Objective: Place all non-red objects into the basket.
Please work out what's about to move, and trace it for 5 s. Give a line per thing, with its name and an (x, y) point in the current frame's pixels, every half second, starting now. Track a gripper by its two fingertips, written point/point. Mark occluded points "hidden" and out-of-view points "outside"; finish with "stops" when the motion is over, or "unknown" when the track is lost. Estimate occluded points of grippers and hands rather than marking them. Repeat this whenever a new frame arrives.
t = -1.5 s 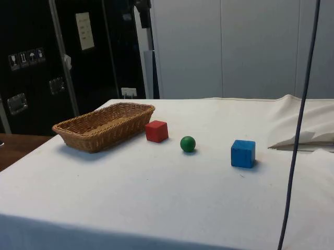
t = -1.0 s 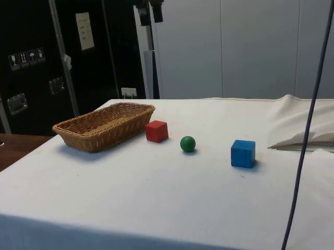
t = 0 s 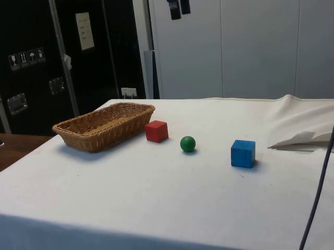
black robot gripper: (186, 13)/(176, 19) (198, 22)/(188, 30) (210, 32)/(200, 40) (222, 41)/(212, 51) (234, 60)/(223, 71) (244, 76)/(233, 88) (249, 91)/(239, 101) (252, 101)/(242, 110) (253, 103)/(243, 113) (249, 110)/(239, 121) (241, 119)/(231, 132)

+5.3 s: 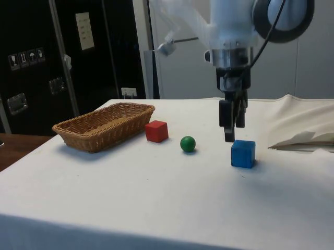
blue cube: (243, 154) (243, 154) (243, 154) (243, 154) (243, 154) (243, 154) (243, 154) (243, 154) (243, 154) (240, 152) (225, 140)
black robot gripper: (241, 127)/(230, 141) (244, 130)/(234, 144) (246, 130)/(236, 144) (248, 134)/(237, 148) (245, 139)/(234, 153) (240, 147)/(229, 162) (241, 145)/(230, 160) (244, 143)/(233, 156) (244, 148)/(237, 160) (241, 148)/(234, 159) (226, 135)/(219, 146)

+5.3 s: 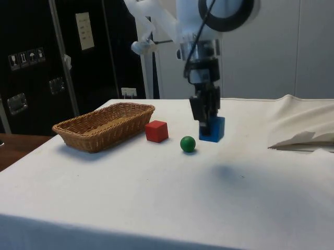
blue cube: (212, 129) (188, 113) (167, 102) (149, 94) (136, 89) (128, 90) (119, 91) (114, 96) (114, 107) (114, 115) (111, 121)
black robot gripper: (213, 124)/(206, 134) (189, 108)/(180, 117) (169, 98)/(159, 106) (152, 90)/(141, 98) (140, 85)/(128, 93) (132, 87)/(120, 94) (123, 88)/(111, 95) (118, 94)/(106, 101) (119, 105)/(106, 111) (119, 111)/(106, 118) (121, 111)/(103, 119)

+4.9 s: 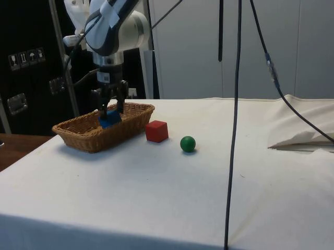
black robot gripper: (121, 112)/(103, 120) (121, 108)/(101, 117) (123, 94)/(102, 101) (125, 79)/(102, 86) (131, 71)/(108, 77) (143, 73)/(121, 78) (155, 75)/(135, 79) (164, 77)/(145, 81) (166, 81)/(149, 87) (169, 90)/(153, 97) (175, 101)/(162, 110)

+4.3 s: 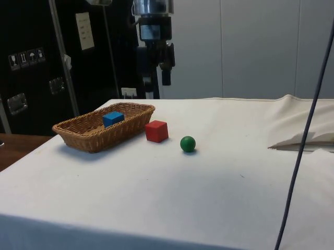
black robot gripper: (166, 85)/(149, 92) (172, 96)/(158, 105) (178, 108)/(167, 118) (186, 120)/(177, 133) (186, 125)/(180, 138) (189, 128)/(186, 141) (190, 130)/(187, 143) (188, 133)/(186, 145) (188, 136)/(186, 148) (188, 141)/(187, 150) (186, 138)/(185, 146)

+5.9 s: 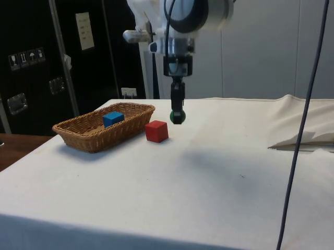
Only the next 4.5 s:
green ball: (177, 116) (170, 100) (149, 94) (128, 95) (111, 98) (97, 104) (93, 114) (91, 122) (90, 127) (87, 132)
black robot gripper: (178, 116)/(177, 123) (171, 100)/(169, 107) (151, 94)/(148, 101) (131, 95)/(126, 102) (114, 98)/(108, 105) (100, 104)/(93, 110) (96, 114)/(89, 121) (94, 123)/(88, 130) (93, 127)/(86, 134) (93, 123)/(84, 135)

